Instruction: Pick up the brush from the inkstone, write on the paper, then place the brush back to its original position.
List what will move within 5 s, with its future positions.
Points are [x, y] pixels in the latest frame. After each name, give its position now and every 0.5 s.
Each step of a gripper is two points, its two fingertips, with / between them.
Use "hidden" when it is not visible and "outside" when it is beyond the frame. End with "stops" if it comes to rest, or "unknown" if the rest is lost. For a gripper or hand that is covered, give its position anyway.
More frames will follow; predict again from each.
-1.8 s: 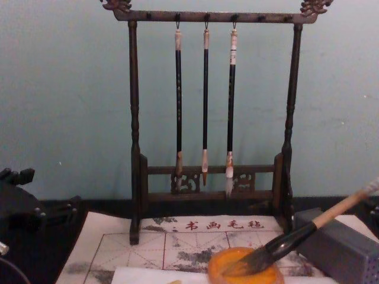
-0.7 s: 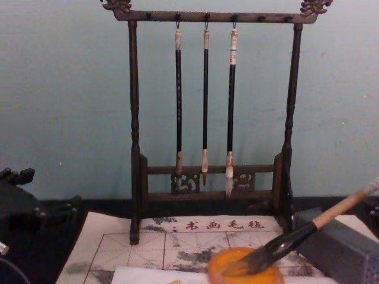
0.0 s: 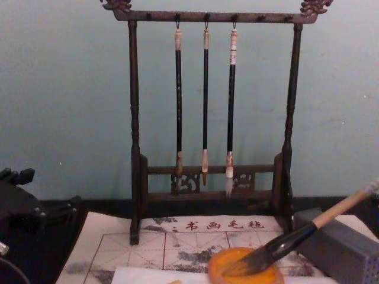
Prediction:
right gripper: outside outside [373, 187]/[378, 228] [369, 183]/[378, 225] [363, 179]/[378, 220] [358, 174]/[378, 216] [350, 174]/[377, 215] [344, 174]/[372, 213] [344, 174]/[372, 213] [345, 175]/[372, 214] [346, 179]/[369, 210]

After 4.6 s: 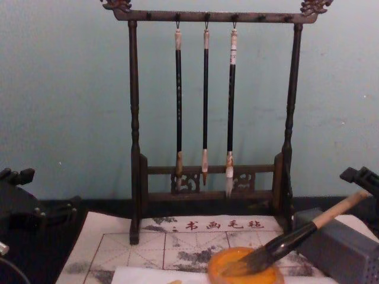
large calligraphy brush with wooden handle: [298, 234] [298, 234] [298, 234] [298, 234] [298, 232] [298, 222] [293, 219] [289, 227] [287, 235] [283, 246] [279, 261]
right gripper: [345, 175]/[372, 214] [347, 180]/[368, 209] [349, 185]/[364, 205] [351, 189]/[361, 201] [351, 188]/[361, 200] [352, 180]/[362, 192] [348, 174]/[357, 188] [344, 175]/[353, 189] [338, 179]/[348, 192] [330, 184]/[340, 197] [320, 194]/[330, 206]

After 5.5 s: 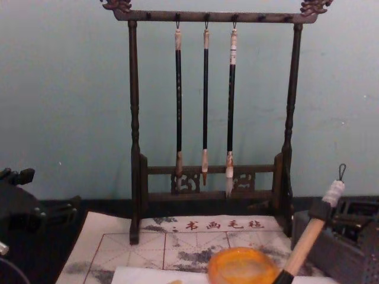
large calligraphy brush with wooden handle: [281, 283] [276, 283] [272, 283] [267, 283] [266, 283] [273, 283] [282, 281] [288, 267] [293, 253] [299, 238] [303, 224]
right gripper: [316, 210]/[326, 220] [309, 215]/[320, 224] [301, 221]/[312, 229] [293, 226]/[305, 233] [291, 227]/[303, 235] [302, 222]/[313, 230] [315, 215]/[325, 224] [326, 203]/[336, 213] [337, 190]/[347, 202] [347, 179]/[357, 193] [354, 175]/[363, 189]

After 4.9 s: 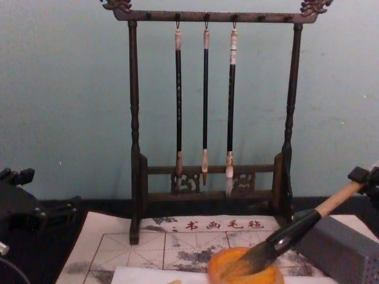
large calligraphy brush with wooden handle: [302, 224] [305, 224] [305, 227] [303, 232] [301, 235] stops
right gripper: [354, 175]/[362, 189] [358, 179]/[367, 192] [358, 183]/[367, 196] [356, 187]/[365, 200] [353, 191]/[362, 203] [352, 191]/[362, 204] [349, 188]/[364, 206] [347, 182]/[368, 211] [348, 178]/[373, 217] [364, 186]/[376, 225] [377, 193]/[378, 232]

